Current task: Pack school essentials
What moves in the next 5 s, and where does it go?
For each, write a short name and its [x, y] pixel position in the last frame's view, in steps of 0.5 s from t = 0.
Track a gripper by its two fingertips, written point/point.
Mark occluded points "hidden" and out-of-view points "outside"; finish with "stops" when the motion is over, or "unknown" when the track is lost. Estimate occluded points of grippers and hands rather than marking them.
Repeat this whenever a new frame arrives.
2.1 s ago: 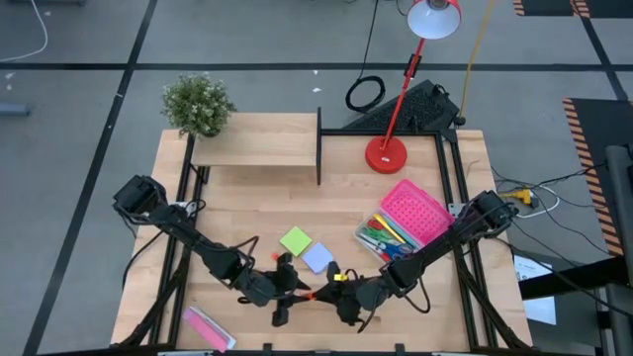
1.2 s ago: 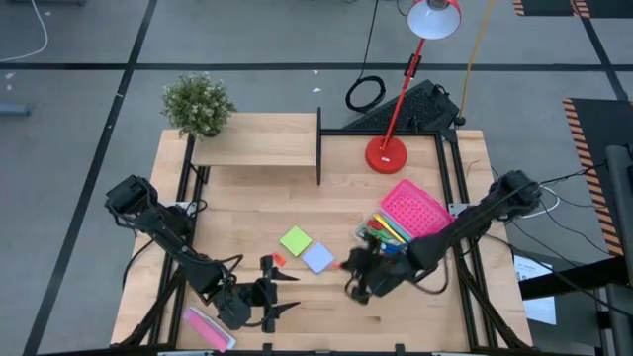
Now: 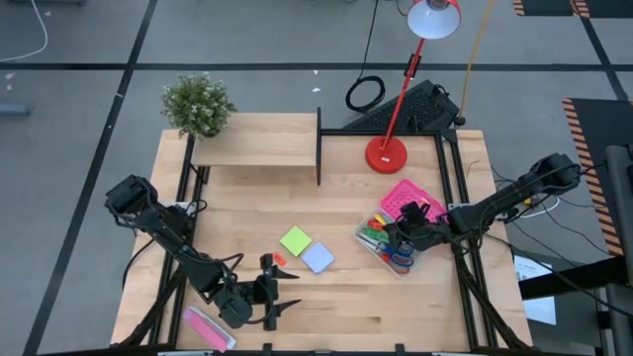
small orange eraser: [279, 259] [279, 259] [279, 259] hidden hidden hidden hidden hidden [323, 255] [324, 261] [325, 263]
robot's left gripper: [300, 278]/[301, 301] [298, 277]/[300, 298] [286, 274]/[285, 294] [283, 260]/[278, 273] [277, 252]/[271, 264] [277, 252]/[273, 262] [281, 257]/[281, 257] [300, 259]/[299, 260] [315, 246]/[315, 247] [318, 258]/[318, 258] [320, 260]/[320, 261]
robot's right gripper: [383, 227]/[384, 226] [381, 231]/[386, 227] [374, 232]/[377, 226] [374, 247]/[374, 238] [375, 249]/[375, 240] [374, 249]/[375, 240] [374, 249]/[375, 240] [363, 249]/[364, 239] [343, 267]/[344, 255] [332, 268]/[333, 260] [330, 266]/[331, 260]

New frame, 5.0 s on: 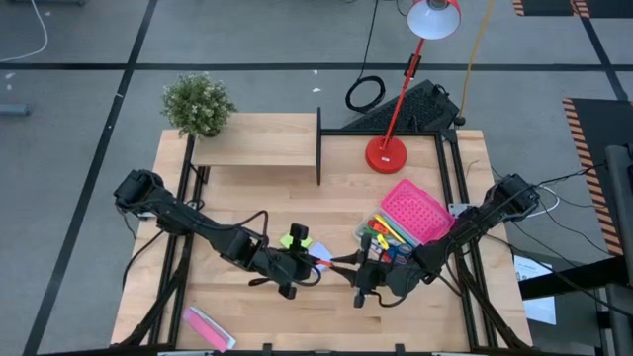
small orange eraser: [325, 263] [327, 266] [358, 253] [373, 235] stops
robot's left gripper: [320, 260]/[320, 261] [322, 257]/[320, 268] [316, 260]/[314, 276] [316, 260]/[314, 274] [316, 260]/[314, 274] [313, 259]/[311, 273] [307, 259]/[306, 273] [310, 262]/[309, 277] [315, 262]/[313, 273] [320, 265]/[318, 273] [322, 266]/[322, 266]
robot's right gripper: [330, 266]/[331, 260] [333, 267]/[333, 266] [362, 257]/[362, 256] [376, 237]/[376, 236] [373, 232]/[373, 231] [376, 241]/[374, 231] [367, 246]/[367, 235] stops

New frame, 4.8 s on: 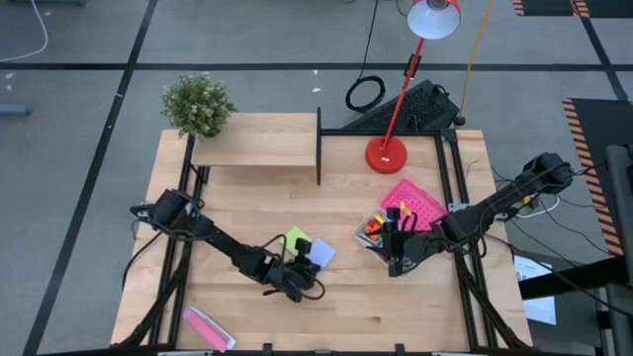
blue sticky note pad: [319, 254] [324, 260] [329, 265] [329, 265] [332, 264] [344, 260] [356, 256] [382, 256] [399, 254] [402, 251] [404, 256]
robot's left gripper: [320, 266]/[320, 269] [326, 258]/[326, 258] [323, 257]/[323, 260] [319, 255]/[319, 259] [319, 255]/[319, 258] [316, 255]/[316, 259] [308, 254]/[309, 257] [309, 256]/[309, 259] [310, 253]/[310, 256] stops
robot's right gripper: [366, 246]/[366, 235] [361, 248]/[361, 237] [352, 271]/[349, 259] [342, 272]/[337, 265] [338, 269]/[336, 266] [335, 262]/[335, 262] [358, 254]/[358, 254] [388, 255]/[388, 255] [407, 250]/[407, 250] [415, 251]/[415, 251] [414, 250]/[414, 250]

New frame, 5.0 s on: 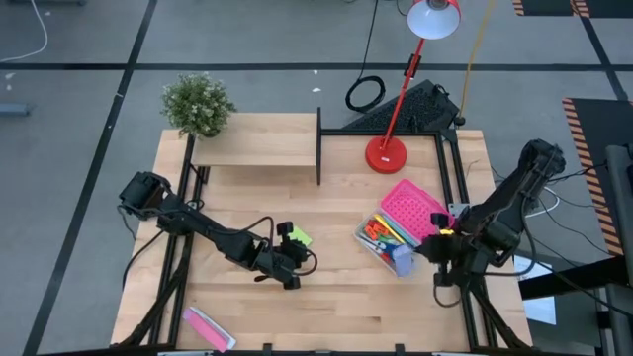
robot's right gripper: [414, 250]/[414, 250] [422, 246]/[422, 246] [423, 248]/[423, 248] [420, 256]/[420, 256] [418, 257]/[418, 257] [415, 252]/[415, 251] [412, 257]/[414, 250] [382, 253]/[383, 252] [386, 245]/[386, 245] [393, 247]/[393, 246] [396, 248]/[396, 247]

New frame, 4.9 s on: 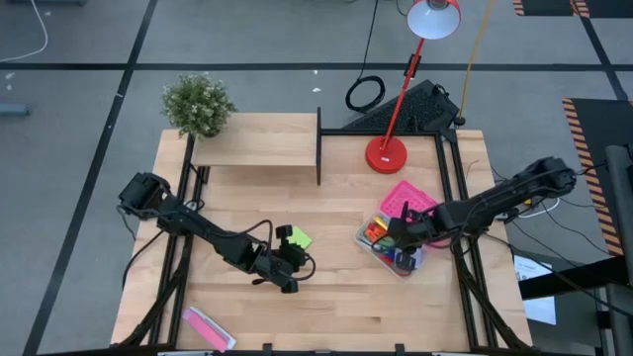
robot's left gripper: [309, 255]/[309, 258] [309, 255]/[309, 258] [309, 255]/[309, 258] [308, 257]/[309, 260] [310, 256]/[310, 259] [310, 254]/[310, 258] [310, 253]/[311, 256] [310, 253]/[311, 256] [308, 251]/[309, 254] [298, 249]/[299, 255] [287, 240]/[290, 251]
robot's right gripper: [395, 246]/[395, 246] [413, 256]/[413, 256] [411, 263]/[411, 263] [404, 262]/[404, 262] [395, 241]/[395, 241] [393, 238]/[393, 238] [394, 243]/[394, 243] [398, 242]/[398, 242] [390, 247]/[390, 247] [370, 246]/[370, 246] [340, 253]/[340, 253]

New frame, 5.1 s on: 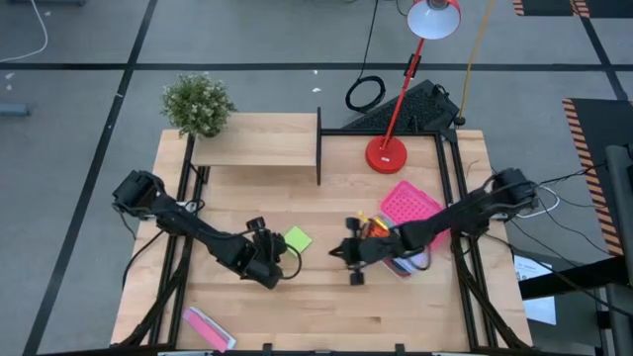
green sticky note pad: [296, 240] [296, 240] [296, 240] [297, 240] [298, 240] [304, 240] [310, 239] [314, 246] [327, 247] [355, 233] [375, 236]
robot's left gripper: [280, 237]/[283, 247] [272, 236]/[273, 239] [280, 240]/[280, 240] [281, 239]/[281, 239] [281, 239]/[281, 239] [278, 240]/[278, 242] [299, 248]/[301, 262] [309, 242]/[311, 255] [317, 250]/[317, 251] [346, 232]/[346, 233] [373, 232]/[373, 233]
robot's right gripper: [330, 252]/[330, 252] [301, 253]/[300, 244] [301, 252]/[298, 241] [302, 253]/[299, 246] [300, 251]/[300, 250] [301, 251]/[301, 251] [312, 247]/[312, 247] [317, 252]/[317, 252] [338, 254]/[337, 247] [389, 250]/[392, 237] [406, 235]/[409, 228]

